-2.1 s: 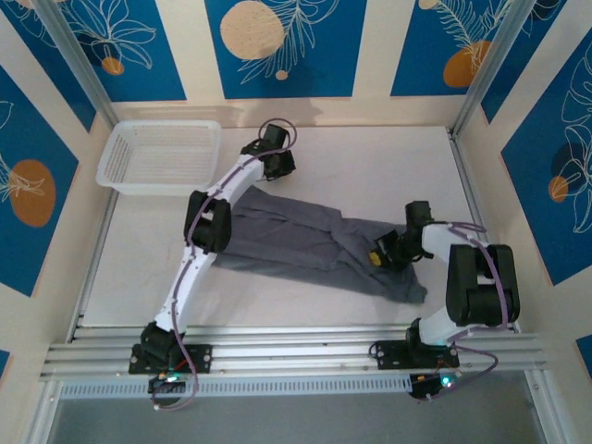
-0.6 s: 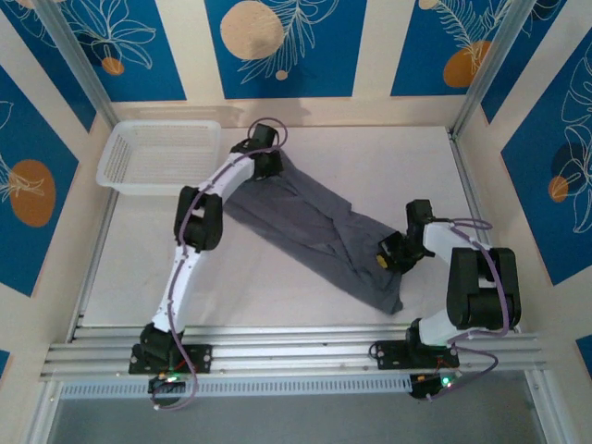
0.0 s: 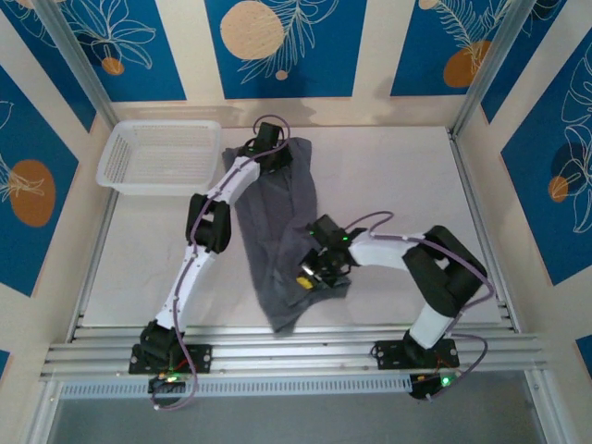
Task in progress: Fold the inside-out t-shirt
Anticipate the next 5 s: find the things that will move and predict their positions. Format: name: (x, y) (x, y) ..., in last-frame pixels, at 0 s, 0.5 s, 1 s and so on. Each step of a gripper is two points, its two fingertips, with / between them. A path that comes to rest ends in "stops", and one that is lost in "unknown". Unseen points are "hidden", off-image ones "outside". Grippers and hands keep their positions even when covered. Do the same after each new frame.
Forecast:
dark grey t-shirt: (279, 231) (275, 232) (275, 232) (274, 232) (273, 232) (275, 233) (275, 233) (280, 231) (282, 219) (278, 197) (276, 188)
robot's left gripper: (290, 158)/(290, 158) (275, 150)/(284, 146) (230, 236)/(242, 231) (225, 300)/(240, 294) (244, 314)/(257, 306) (239, 321)/(252, 314) (246, 317)/(257, 310) (254, 308)/(254, 308) (250, 227)/(250, 227) (234, 164)/(234, 164) (226, 151)/(238, 142)
robot's right gripper: (302, 282)/(302, 283) (300, 249)/(313, 254) (330, 272)/(342, 276) (323, 286)/(324, 286) (319, 287)/(320, 287) (325, 287)/(326, 287) (327, 288)/(328, 288) (334, 297)/(335, 297) (335, 232)/(335, 232) (310, 141)/(311, 142) (299, 140)/(320, 148)

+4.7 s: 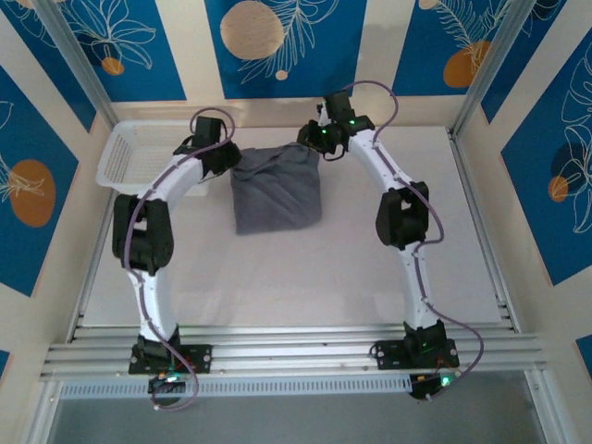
dark grey t-shirt: (277, 189) (276, 188) (275, 188) (287, 211) (298, 237) (298, 237) (299, 240) (302, 241) (297, 221) (296, 229) (295, 237)
robot's left gripper: (233, 158)/(236, 156) (223, 162)/(236, 154) (231, 226)/(249, 221) (248, 229)/(248, 229) (250, 272)/(263, 268) (250, 284)/(264, 277) (262, 278)/(262, 278) (260, 266)/(260, 266) (256, 239)/(256, 239) (236, 227)/(259, 222) (244, 209)/(268, 207)
robot's right gripper: (300, 140)/(307, 143) (314, 163)/(335, 171) (308, 208)/(320, 212) (326, 219)/(327, 219) (338, 264)/(353, 271) (342, 276)/(354, 284) (342, 273)/(342, 273) (348, 266)/(348, 267) (339, 236)/(340, 236) (344, 221)/(361, 229) (331, 205)/(351, 209)

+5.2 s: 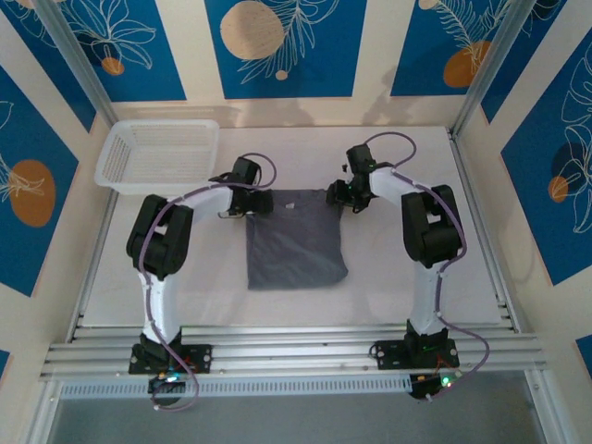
dark grey t-shirt: (295, 241) (295, 241) (299, 212) (295, 145) (295, 222) (302, 224) (303, 223) (363, 213) (390, 209) (397, 197) (403, 172)
robot's left gripper: (243, 208)/(266, 206) (250, 205)/(259, 203) (274, 165)/(274, 165) (256, 167)/(256, 167) (250, 207)/(250, 207) (254, 218)/(261, 216) (247, 203)/(263, 200) (316, 223)/(331, 221) (335, 208)/(357, 208) (266, 188)/(292, 190) (215, 200)/(243, 196)
robot's right gripper: (331, 201)/(347, 204) (332, 202)/(334, 203) (334, 165)/(334, 165) (345, 163)/(345, 163) (342, 208)/(343, 208) (345, 219)/(348, 220) (358, 200)/(374, 208) (363, 242)/(373, 258) (390, 227)/(392, 251) (388, 209)/(388, 220) (399, 176)/(399, 183)

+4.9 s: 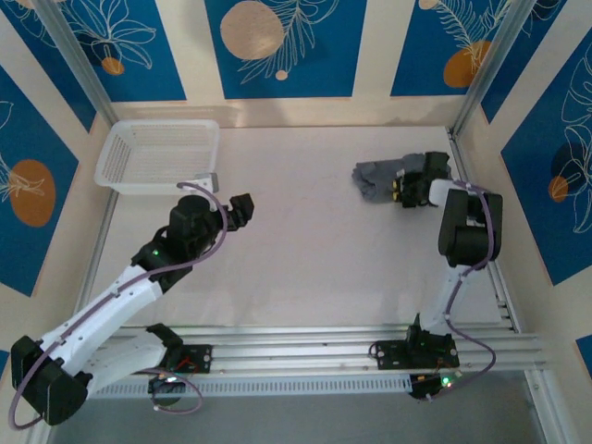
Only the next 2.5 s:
dark grey t-shirt: (401, 179) (412, 148) stops
robot's left gripper: (217, 199)/(246, 195) (210, 204)/(239, 200) (163, 218)/(201, 211) (147, 226)/(181, 219) (172, 216)/(203, 216) (178, 211)/(209, 213)
robot's right gripper: (396, 187)/(396, 193) (403, 153)/(404, 161) (415, 149)/(426, 167) (400, 215)/(429, 223) (379, 211)/(409, 213) (377, 208)/(407, 210)

